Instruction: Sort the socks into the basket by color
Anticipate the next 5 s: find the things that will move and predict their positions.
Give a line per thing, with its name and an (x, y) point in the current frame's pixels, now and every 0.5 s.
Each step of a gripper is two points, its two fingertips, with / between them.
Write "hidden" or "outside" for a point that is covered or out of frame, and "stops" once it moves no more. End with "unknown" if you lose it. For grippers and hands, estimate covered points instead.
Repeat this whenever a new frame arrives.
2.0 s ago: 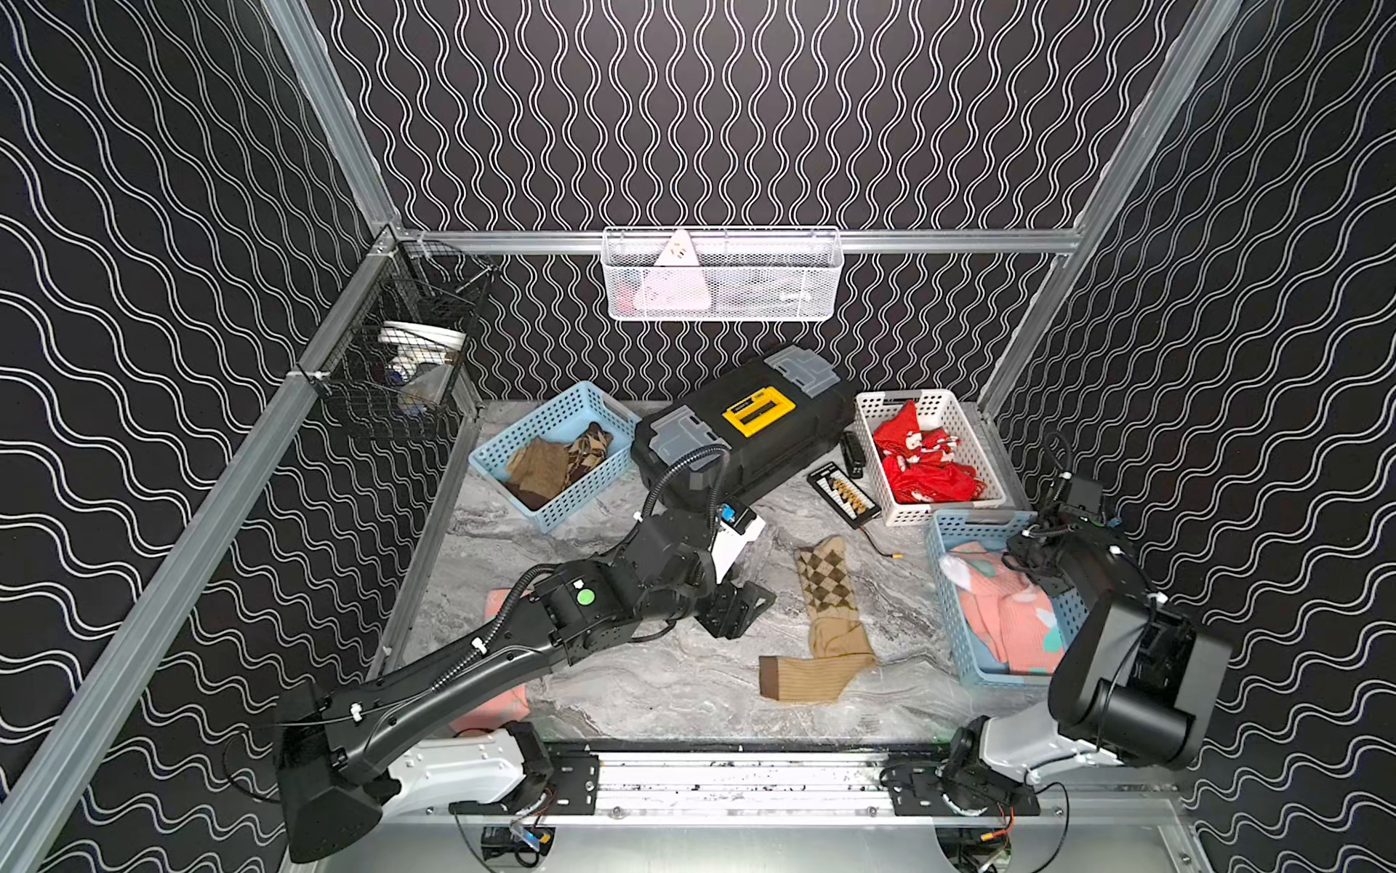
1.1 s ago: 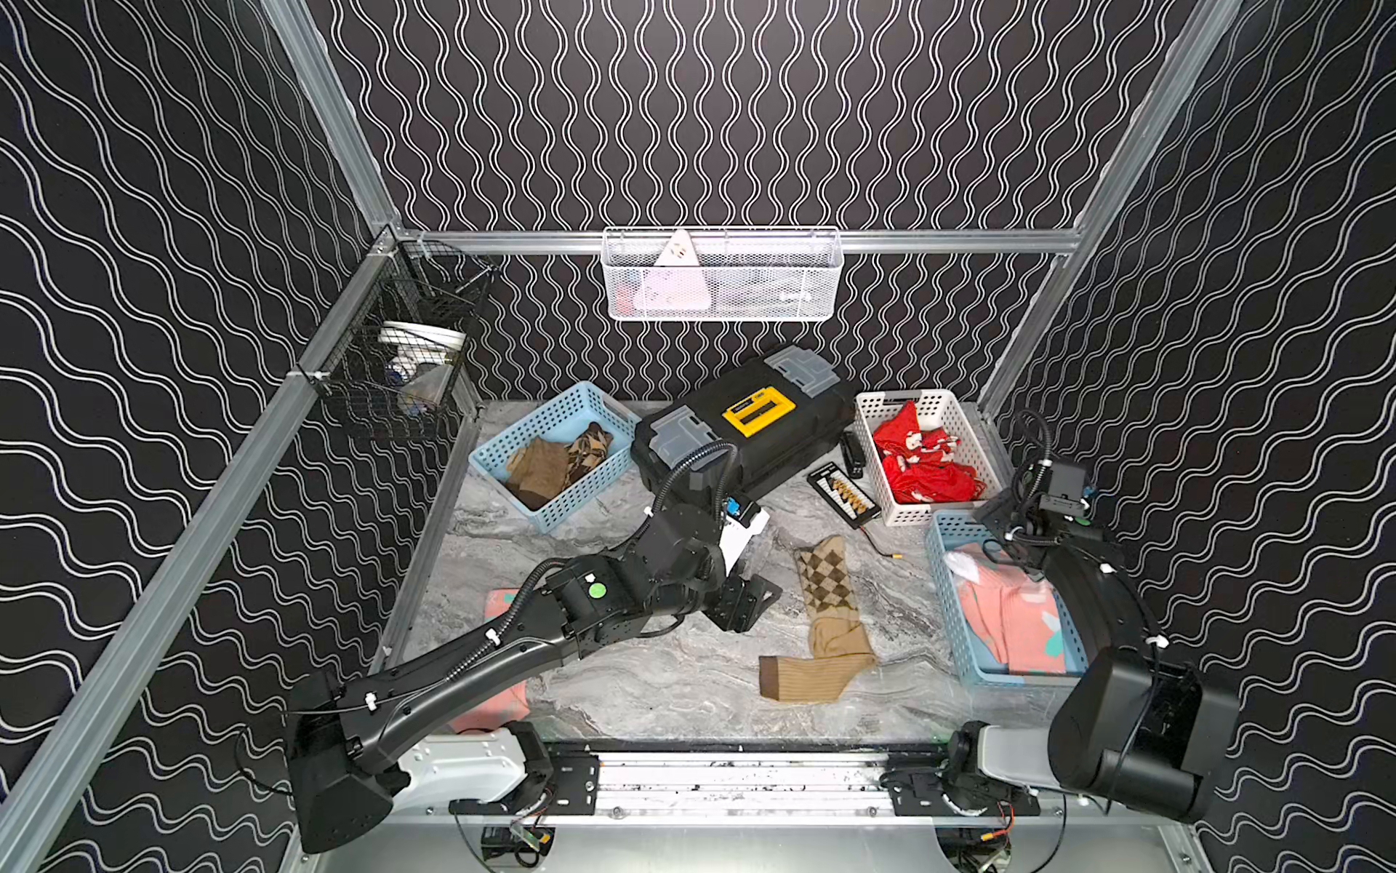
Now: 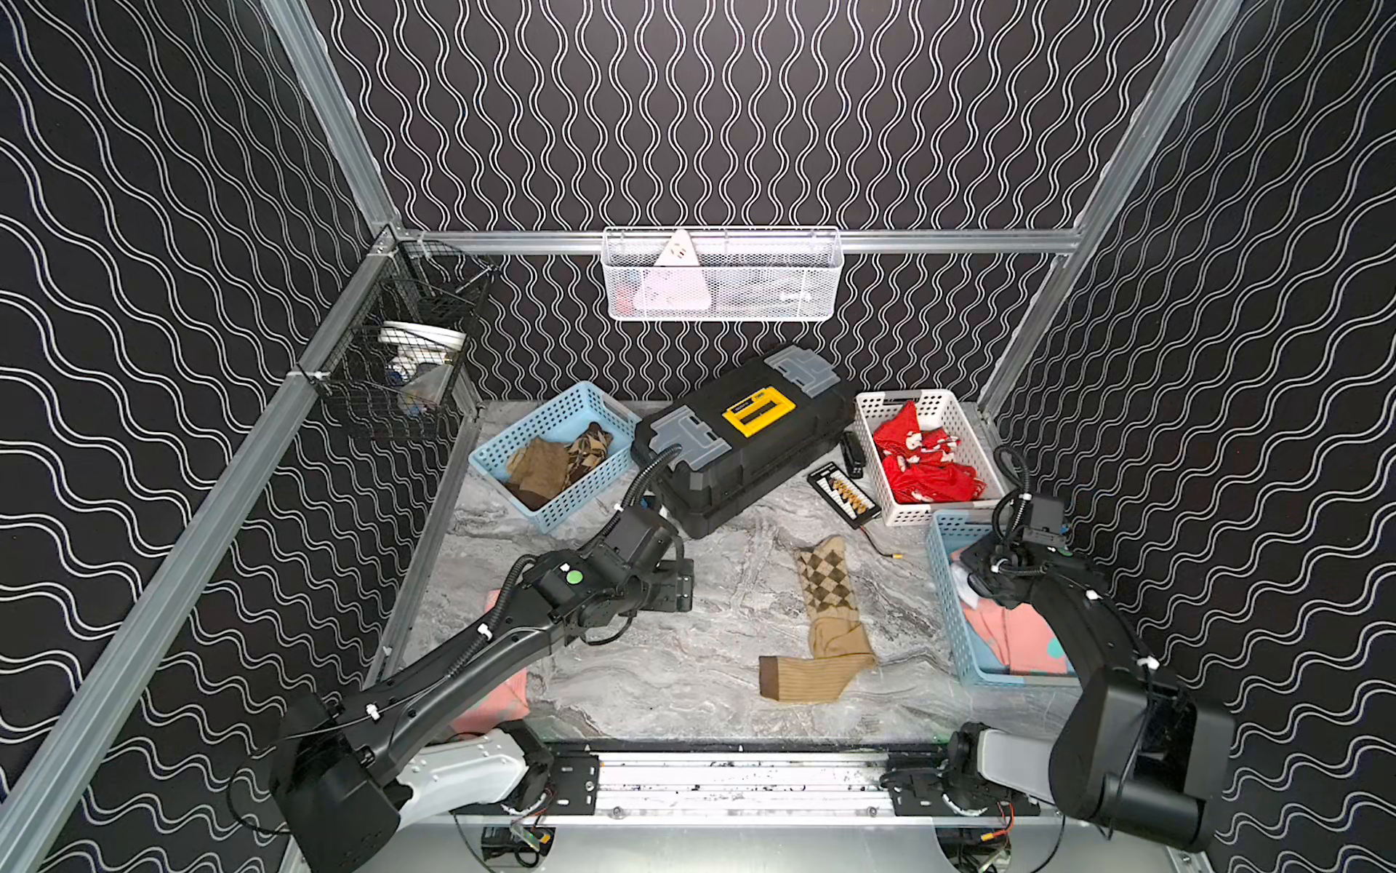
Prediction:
pink sock with teal spots: (502, 666) (502, 666) (502, 666) (504, 666) (523, 653) (552, 631) (582, 603) (622, 572) (655, 550) (678, 554) (701, 561)
robot's left gripper: (644, 578)/(693, 581) (578, 586)/(634, 569) (508, 629)/(555, 591) (490, 669)/(526, 623) (496, 660)/(509, 643) (546, 620)/(549, 617) (580, 596)/(582, 593) (615, 570)/(618, 567) (646, 552)/(649, 549) (678, 556)/(680, 553) (690, 552)/(693, 548)
robot's right gripper: (973, 558)/(992, 580) (932, 513)/(975, 549) (877, 527)/(924, 553) (872, 534)/(922, 560) (875, 531)/(925, 557) (864, 530)/(914, 555) (813, 536)/(858, 553) (727, 565)/(763, 562) (664, 616)/(703, 590) (661, 598)/(691, 574) (691, 582)/(694, 581)

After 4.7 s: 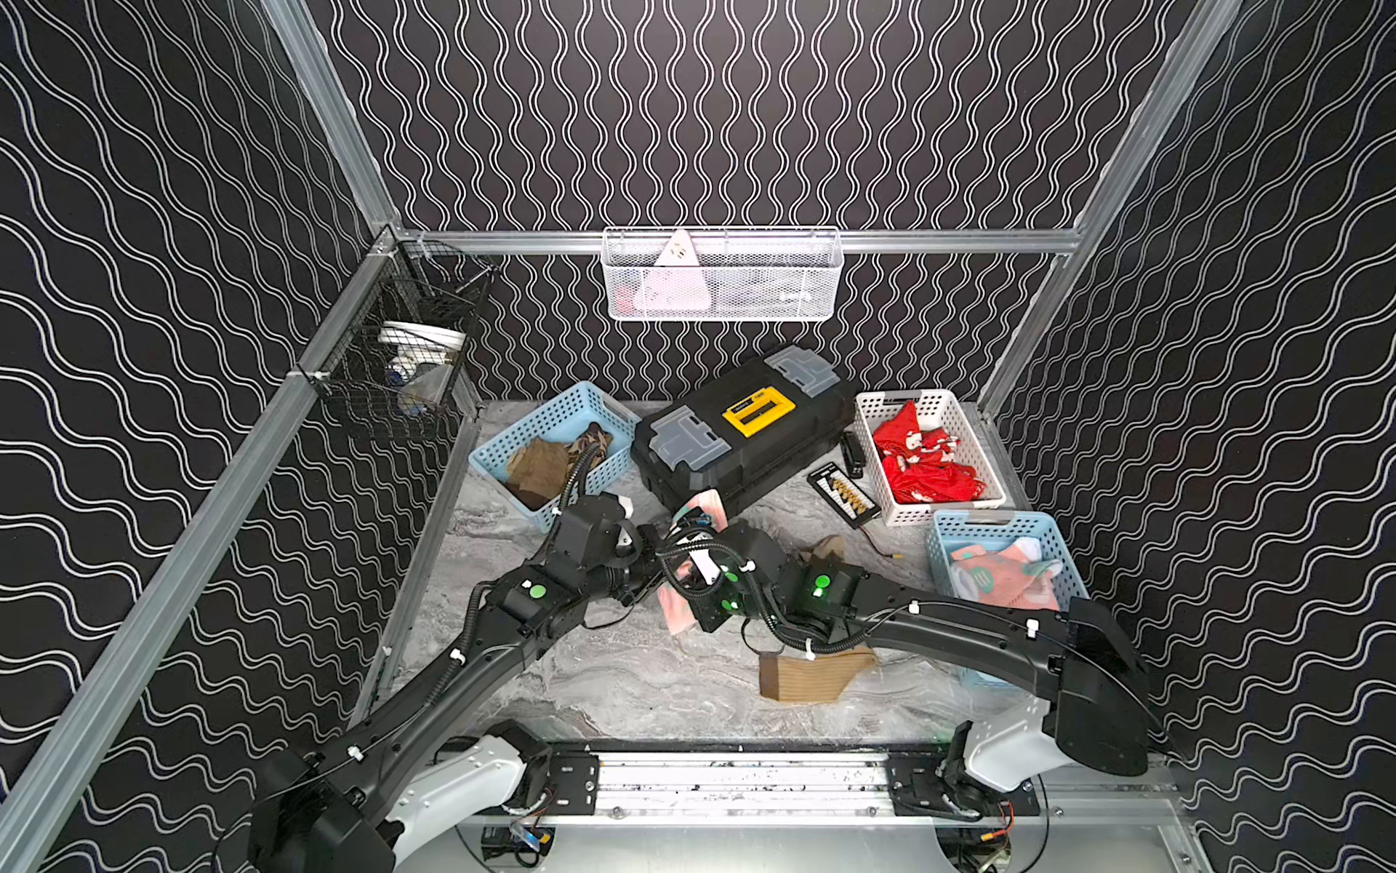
pink sock with teal spots: (687, 561) (709, 561) (835, 507) (964, 513) (986, 591) (992, 596) stops
plain tan sock: (822, 661) (822, 661) (822, 661) (822, 661) (822, 661) (822, 661) (822, 661) (822, 661) (822, 657) (818, 648) (795, 636)
robot's left gripper: (684, 555)/(687, 553) (680, 556)/(702, 534) (678, 540)/(714, 520) (704, 551)/(743, 544) (736, 580)/(779, 587) (766, 604)/(811, 621) (787, 618)/(833, 643) (808, 624)/(853, 655) (816, 617)/(855, 648) (840, 629)/(842, 631) (819, 607)/(822, 610)
robot's right gripper: (677, 586)/(684, 582) (703, 582)/(706, 581) (830, 508)/(834, 508) (964, 503)/(967, 506) (983, 574)/(985, 577) (977, 577)/(993, 607) (982, 563)/(1011, 616) (976, 559)/(1005, 612) (964, 550)/(996, 601) (960, 547)/(992, 597) (943, 543)/(977, 589)

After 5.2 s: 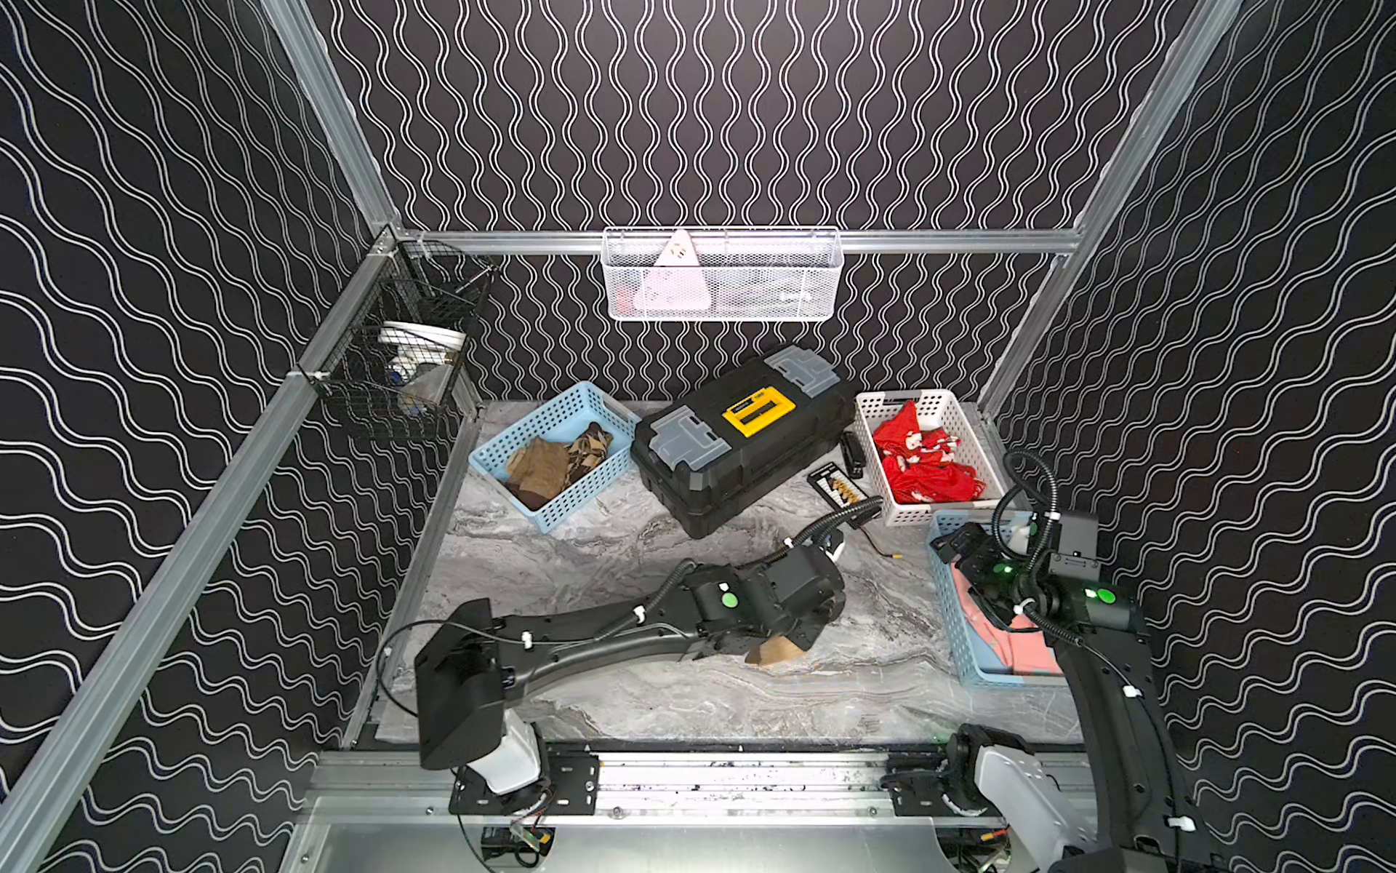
plain tan sock: (785, 631) (716, 587) (647, 543) (591, 504) (592, 485) (576, 466) (557, 461) stops
robot's left gripper: (810, 595)/(813, 597) (750, 555)/(754, 557) (634, 491)/(638, 492) (591, 462)/(594, 462) (592, 445)/(596, 445) (577, 417)/(580, 417) (551, 415)/(554, 415) (564, 456)/(578, 454) (553, 439)/(583, 434) (534, 422)/(572, 412) (585, 461)/(626, 455)
robot's right gripper: (934, 543)/(969, 588) (896, 550)/(940, 589) (867, 550)/(916, 581) (858, 547)/(907, 575) (851, 541)/(900, 569) (848, 540)/(897, 567) (845, 539)/(893, 566) (839, 538)/(886, 564) (828, 541)/(876, 565) (801, 562)/(851, 577) (786, 578)/(838, 582)

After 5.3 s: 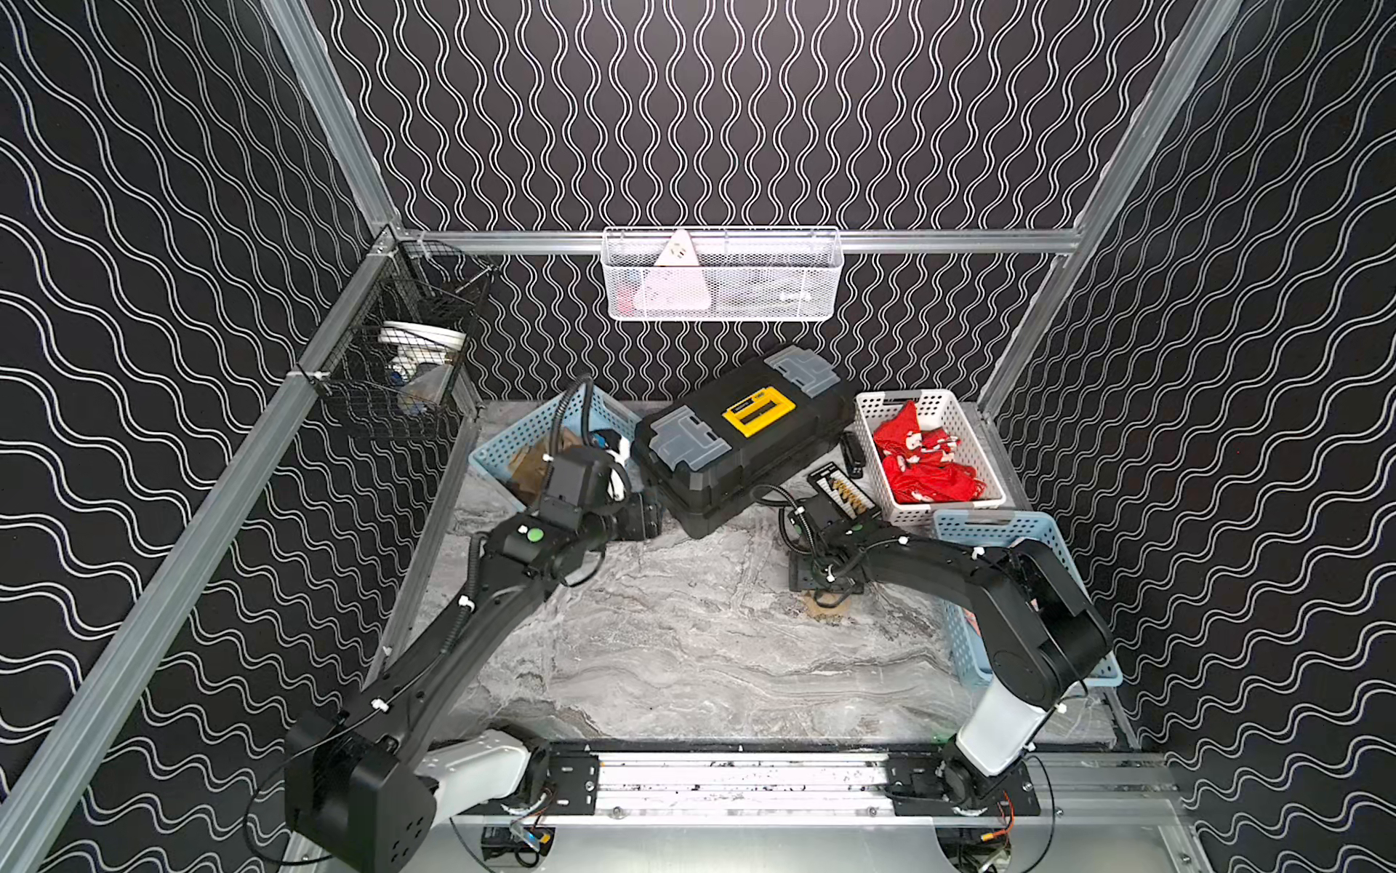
brown argyle sock: (818, 578) (813, 575) (805, 562) (787, 557) (773, 559) (729, 542) (633, 499) (573, 472) (566, 469) stops
robot's left gripper: (624, 503)/(665, 503) (668, 570)/(710, 576) (696, 567)/(739, 574) (739, 553)/(775, 557) (771, 549)/(772, 549) (751, 531)/(754, 531) (617, 455)/(620, 455) (557, 427)/(560, 426) (550, 436)/(553, 436) (561, 447)/(563, 447) (544, 439)/(579, 436)
robot's right gripper: (798, 582)/(838, 584) (812, 579)/(813, 579) (808, 563)/(813, 563) (780, 572)/(784, 571) (767, 574)/(771, 573) (750, 572)/(799, 562) (768, 576)/(820, 568) (778, 579)/(830, 573) (782, 577)/(833, 575) stops

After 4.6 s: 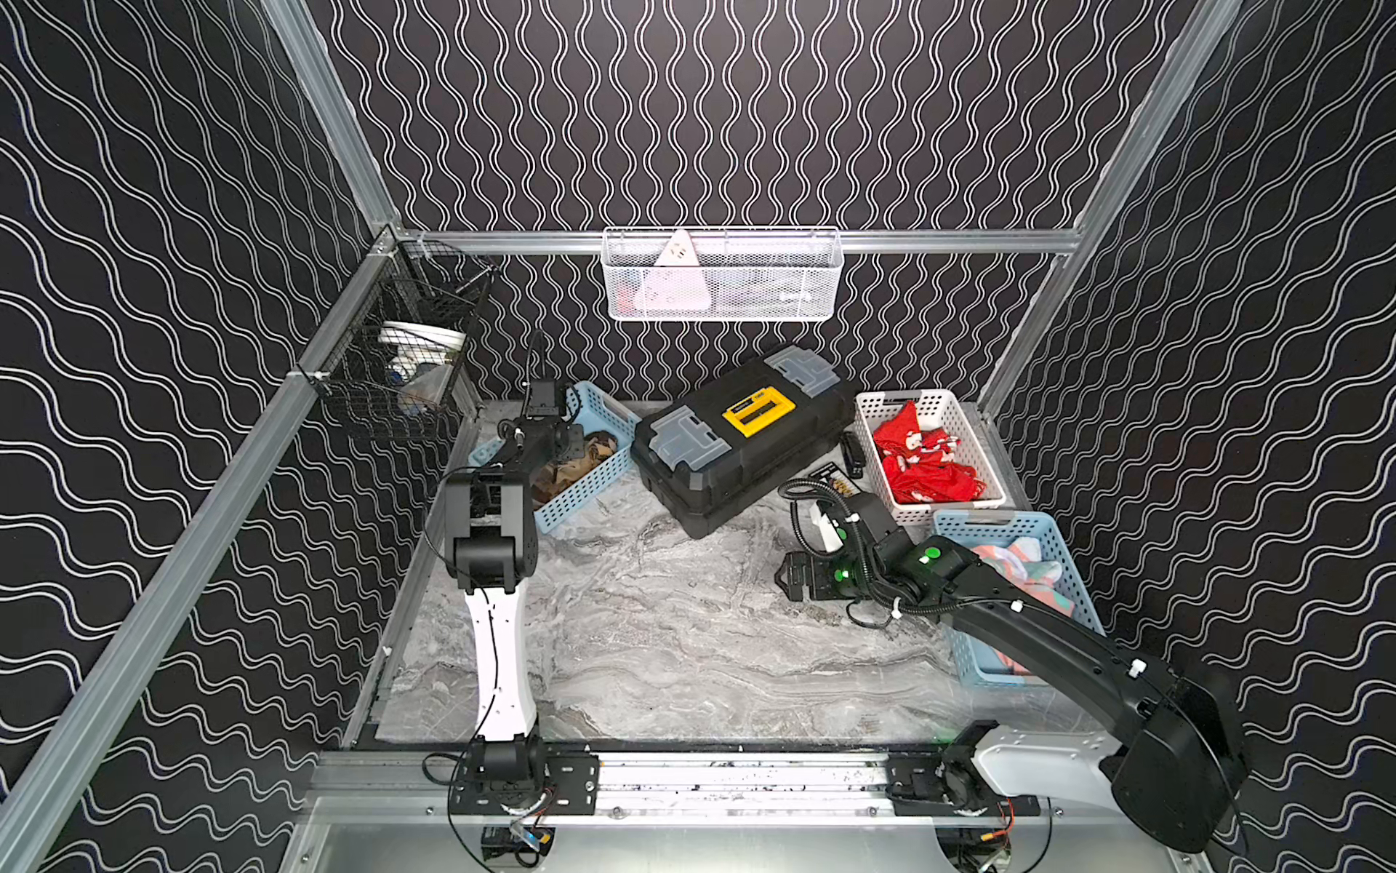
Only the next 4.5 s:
robot's left gripper: (561, 447)/(564, 447) (541, 434)/(579, 431) (523, 424)/(576, 415) (533, 483)/(589, 478) (540, 533)/(593, 532) (543, 531)/(595, 530) stops
robot's right gripper: (777, 577)/(829, 576) (782, 564)/(835, 565) (815, 537)/(870, 546) (837, 514)/(889, 520) (860, 508)/(909, 519) (894, 503)/(941, 517) (901, 503)/(950, 512) stops

